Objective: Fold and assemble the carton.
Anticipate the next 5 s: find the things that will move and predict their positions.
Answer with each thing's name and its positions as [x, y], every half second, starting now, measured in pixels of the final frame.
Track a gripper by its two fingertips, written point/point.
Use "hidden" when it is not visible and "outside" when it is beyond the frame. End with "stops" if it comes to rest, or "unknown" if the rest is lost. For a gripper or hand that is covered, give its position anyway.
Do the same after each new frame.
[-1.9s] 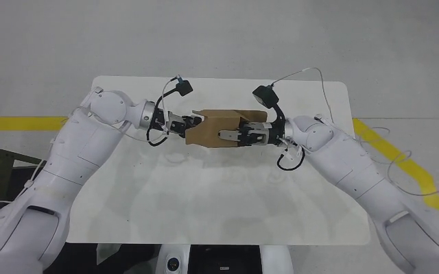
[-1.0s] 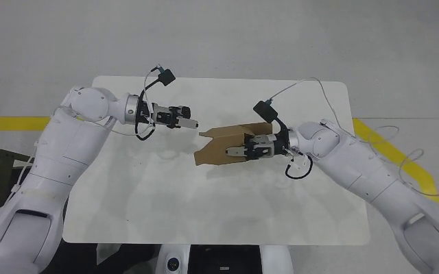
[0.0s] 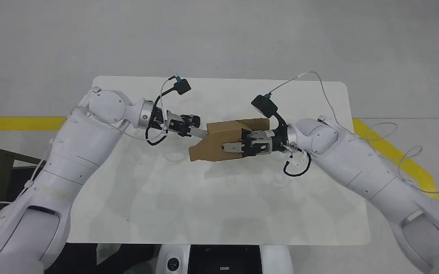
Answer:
brown cardboard carton: [228, 140] [232, 137] [247, 127] [245, 127] [241, 128] [237, 133] [234, 135] stops
robot's right gripper: [222, 147]/[222, 147] [224, 143]/[224, 143] [241, 130]/[241, 130] [237, 129]/[237, 129] [233, 132]/[233, 132] [226, 139]/[226, 139] [222, 142]/[222, 142] [220, 142]/[220, 142] [220, 142]/[220, 142] [228, 137]/[228, 136] [225, 139]/[225, 139]

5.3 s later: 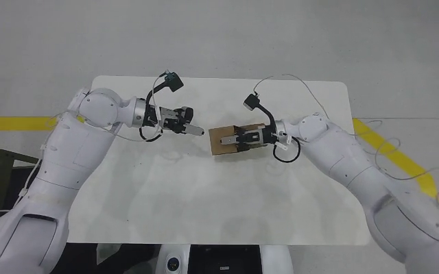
robot's left gripper: [192, 117]/[202, 134] [187, 113]/[199, 136] [188, 114]/[205, 149] [190, 115]/[206, 152] [195, 131]/[211, 169] [203, 129]/[219, 167] [198, 120]/[216, 155] [198, 118]/[213, 154] [205, 120]/[215, 158] [209, 118]/[218, 156] [212, 123]/[221, 161]
robot's right gripper: [221, 141]/[221, 140] [225, 142]/[228, 138] [234, 142]/[234, 135] [248, 147]/[246, 132] [258, 154]/[255, 135] [261, 156]/[258, 137] [260, 148]/[262, 137] [259, 143]/[259, 143] [249, 156]/[249, 156] [241, 152]/[241, 152] [235, 147]/[235, 147]

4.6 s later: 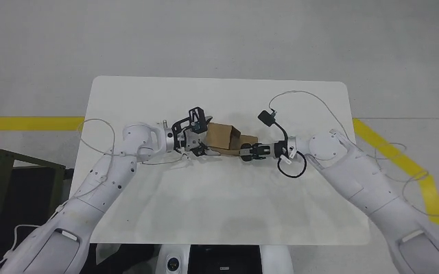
brown cardboard carton: [228, 140] [229, 141] [230, 142] [231, 142] [233, 142] [233, 142] [234, 144] stops
robot's left gripper: [210, 119]/[219, 157] [212, 123]/[221, 161] [211, 123]/[221, 160] [211, 122]/[223, 159] [214, 123]/[226, 159] [215, 125]/[226, 161] stops
robot's right gripper: [239, 152]/[239, 152] [234, 146]/[234, 147] [233, 145]/[233, 145] [246, 149]/[247, 149] [242, 155]/[242, 155] [237, 146]/[237, 146] [232, 143]/[232, 143] [243, 140]/[243, 140] [246, 138]/[246, 138] [242, 143]/[242, 143] [237, 146]/[237, 146]

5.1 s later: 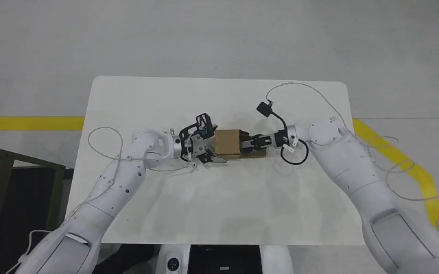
brown cardboard carton: [237, 145] [235, 145] [234, 145] [233, 145] [233, 145] [233, 146] [234, 146] [233, 146] [231, 146] [228, 146] [226, 147]
robot's right gripper: [239, 145]/[239, 145] [249, 137]/[249, 137] [241, 143]/[241, 143] [231, 147]/[231, 147] [238, 144]/[238, 144] [257, 144]/[260, 144] [261, 147]/[267, 147] [254, 147]/[259, 148] [246, 147]/[249, 147] [238, 148]/[241, 148] [237, 148]/[239, 149]

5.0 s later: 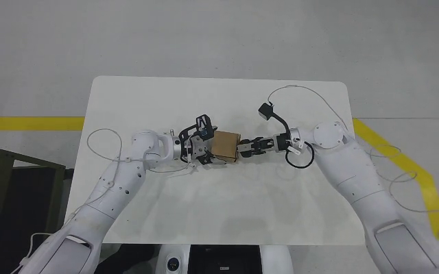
robot's left gripper: [215, 129]/[225, 165] [215, 129]/[224, 165] [215, 129]/[224, 165] [215, 130]/[224, 167] [215, 131]/[224, 167] [214, 131]/[223, 167] [215, 132]/[223, 168] [215, 131]/[224, 167] [214, 131]/[223, 167] [203, 121]/[213, 159] [178, 89]/[197, 124]
robot's right gripper: [237, 148]/[239, 149] [237, 148]/[240, 148] [239, 147]/[242, 147] [237, 146]/[240, 146] [234, 145]/[238, 146] [238, 144]/[242, 145] [242, 145]/[242, 145] [236, 147]/[236, 147] [238, 142]/[238, 142] [254, 131]/[254, 130] [280, 127]/[281, 109]

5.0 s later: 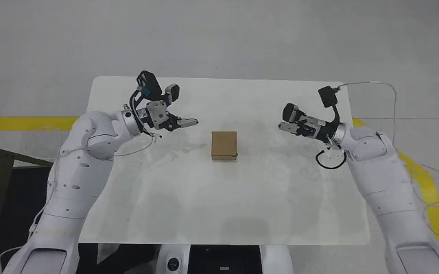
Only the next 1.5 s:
robot's left gripper: [178, 89]/[197, 124] [148, 72]/[174, 104] [125, 62]/[154, 93] [125, 62]/[154, 93]
robot's right gripper: [280, 127]/[281, 109] [305, 113]/[320, 84] [302, 110]/[323, 76] [302, 110]/[323, 76]

